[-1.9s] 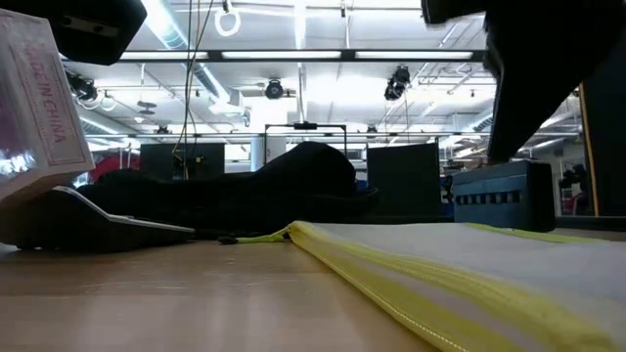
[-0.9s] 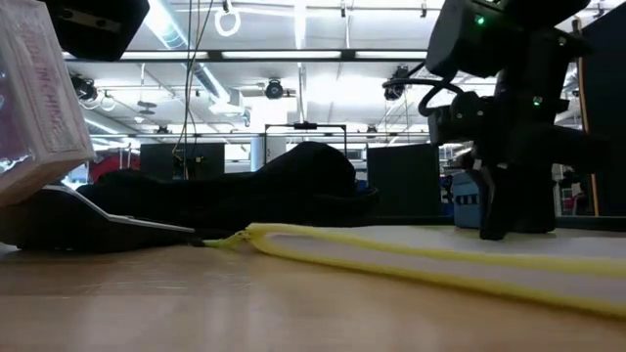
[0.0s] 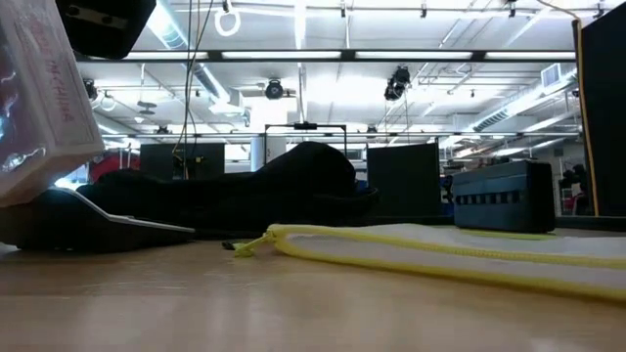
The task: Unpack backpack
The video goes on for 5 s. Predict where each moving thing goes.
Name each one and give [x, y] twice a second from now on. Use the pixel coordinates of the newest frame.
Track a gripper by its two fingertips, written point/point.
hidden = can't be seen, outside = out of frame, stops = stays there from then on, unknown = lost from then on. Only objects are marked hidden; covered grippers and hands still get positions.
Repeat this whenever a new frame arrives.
pink deck of playing cards: [27, 96] [41, 90] [41, 89] [41, 90] [41, 91] [45, 89] [57, 78] [198, 60] [297, 22] [335, 19] [363, 66]
white mesh pouch with yellow zipper: [465, 252] [465, 252] [465, 252] [465, 252] [466, 251] [470, 246] [474, 241] [477, 205] [470, 154] [462, 132] [460, 129]
robot's left gripper: [31, 104]/[12, 104] [47, 96]/[28, 94] [47, 95]/[28, 94] [47, 99]/[28, 98] [48, 99]/[30, 98] [49, 99]/[30, 98] [56, 74]/[37, 72] [160, 48]/[144, 48] outside outside [364, 67]/[364, 71]
robot's right gripper: outside outside outside outside outside outside outside outside outside [453, 14]/[453, 14] outside

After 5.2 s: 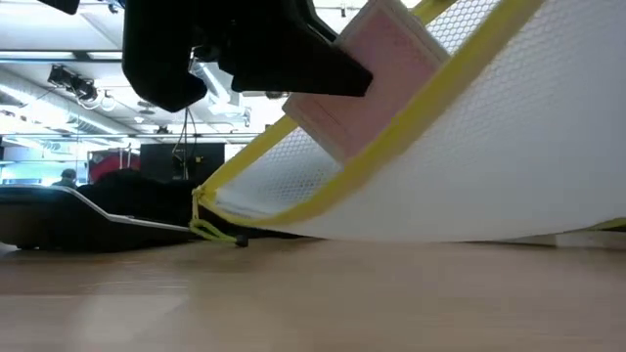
pink deck of playing cards: [370, 90] [396, 208] [396, 208] [395, 208] [391, 207] [392, 207] [392, 207] [392, 207] [392, 207] [380, 209] [366, 209]
white mesh pouch with yellow zipper: [460, 129] [460, 142] [460, 142] [462, 153] [469, 196] [469, 196] [469, 196] [469, 196] [469, 223] [462, 218] [462, 174]
robot's left gripper: [374, 73]/[373, 79] [370, 75]/[364, 93] [239, 154]/[178, 205] [272, 203]/[236, 241] [280, 219]/[265, 235] [286, 219]/[275, 231] [284, 222]/[273, 234] [284, 222]/[273, 235] [284, 222]/[273, 235] [282, 223]/[272, 235] [280, 224]/[267, 238]
robot's right gripper: [443, 1]/[443, 1] [444, 1]/[444, 1] [441, 5]/[441, 5] [440, 2]/[440, 2] outside outside outside outside outside [623, 213]/[549, 177] [477, 71]/[477, 71]

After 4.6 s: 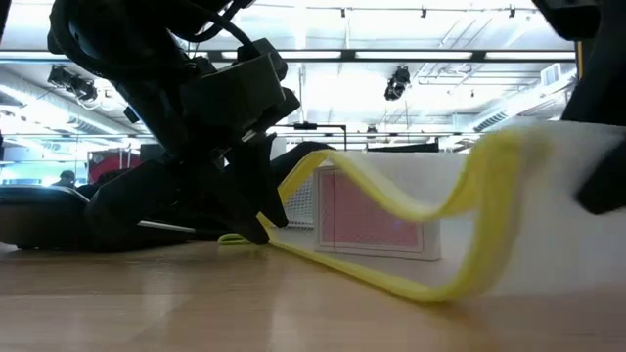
pink deck of playing cards: [377, 209] [363, 209] [352, 209] [349, 209] [346, 210] [352, 222] [356, 229] [356, 231] [361, 232] [390, 225] [397, 192]
white mesh pouch with yellow zipper: [460, 215] [462, 164] [464, 121] [458, 116] [453, 114] [469, 119] [479, 122] [479, 122] [481, 122] [476, 114] [462, 101]
black and silver calculator: [73, 221] [73, 221] [73, 221] [73, 221] [72, 221] [65, 222] stops
robot's left gripper: [282, 223]/[272, 235] [279, 223]/[264, 240] [276, 223]/[253, 247] [280, 222]/[257, 245] [289, 231]/[276, 247] [266, 215]/[266, 215] [271, 165]/[271, 165] [257, 212]/[238, 229] [283, 218]/[272, 233] [273, 183]/[273, 183] [274, 18]/[274, 18]
robot's right gripper: [574, 200]/[550, 187] [467, 40]/[467, 40] outside outside outside outside outside outside outside outside outside

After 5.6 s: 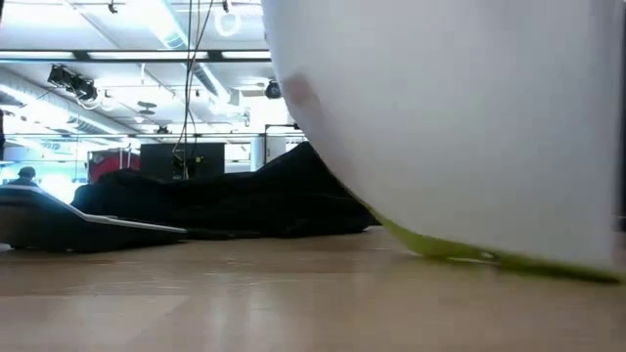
pink deck of playing cards: [328, 137] [360, 152] [328, 171] [317, 191] [321, 198] [319, 205] [322, 198] [327, 188] [313, 180] [261, 191] [267, 209]
white mesh pouch with yellow zipper: [455, 98] [465, 93] [269, 127] [271, 138] [275, 140] [278, 141] [289, 140] [301, 138] [306, 129] [301, 119] [314, 127]
robot's left gripper: outside [297, 24]/[297, 24] [302, 32]/[302, 32] [302, 31]/[302, 31] [303, 31]/[303, 31] [303, 17]/[303, 17] outside outside outside outside outside

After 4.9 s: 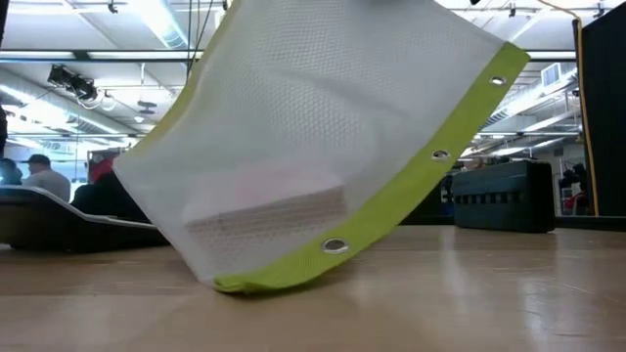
pink deck of playing cards: [266, 208] [270, 212] [274, 215] [280, 217] [277, 213] [218, 195] [235, 206] [245, 212] stops
white mesh pouch with yellow zipper: [313, 127] [316, 128] [318, 129] [322, 129] [332, 130] [348, 134] [375, 145] [391, 152] stops
robot's left gripper: outside [226, 23]/outside [192, 133]/[174, 112] [181, 194]/[162, 178] [218, 141]/[218, 141] [269, 27]/[269, 27] [283, 5]/[283, 5] [295, 85]/[292, 84] [278, 120]/[271, 119] [264, 149]/[258, 142] [283, 142]/[278, 129]
robot's right gripper: outside outside outside outside outside [401, 17]/[401, 17] [412, 48]/[412, 48] stops

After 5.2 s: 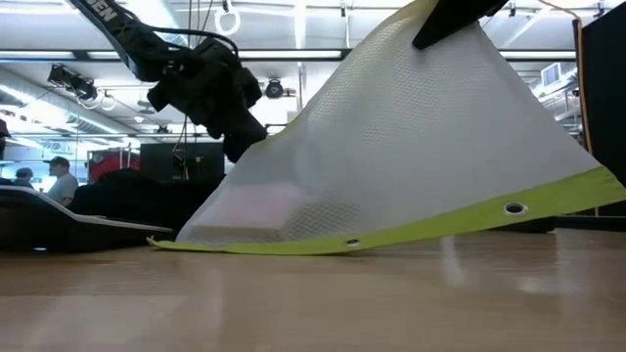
pink deck of playing cards: [245, 214] [245, 214] [245, 215] [246, 217] [255, 216] [285, 202] [311, 182] [299, 193] [332, 195] [336, 212] [337, 217]
white mesh pouch with yellow zipper: [396, 152] [394, 152] [395, 152] [395, 152] [400, 150] [404, 137] [396, 125] [392, 136] [398, 132] [402, 143] [401, 154]
robot's left gripper: [275, 149]/[271, 136] [263, 142]/[258, 124] [260, 145]/[254, 125] [257, 161]/[253, 143] [267, 165]/[264, 154] [293, 94]/[293, 94] [302, 26]/[302, 26] [301, 23]/[301, 23] [323, 12]/[323, 12] [303, 60]/[303, 60] [311, 79]/[310, 78]
robot's right gripper: [416, 45]/[416, 45] [414, 47]/[414, 47] [414, 48]/[414, 48] [415, 47]/[415, 47] [410, 47]/[410, 47] [407, 40]/[407, 40] [416, 9]/[416, 9] [426, 92]/[426, 92] [412, 47]/[412, 47] [429, 72]/[429, 72] [428, 108]/[428, 108]

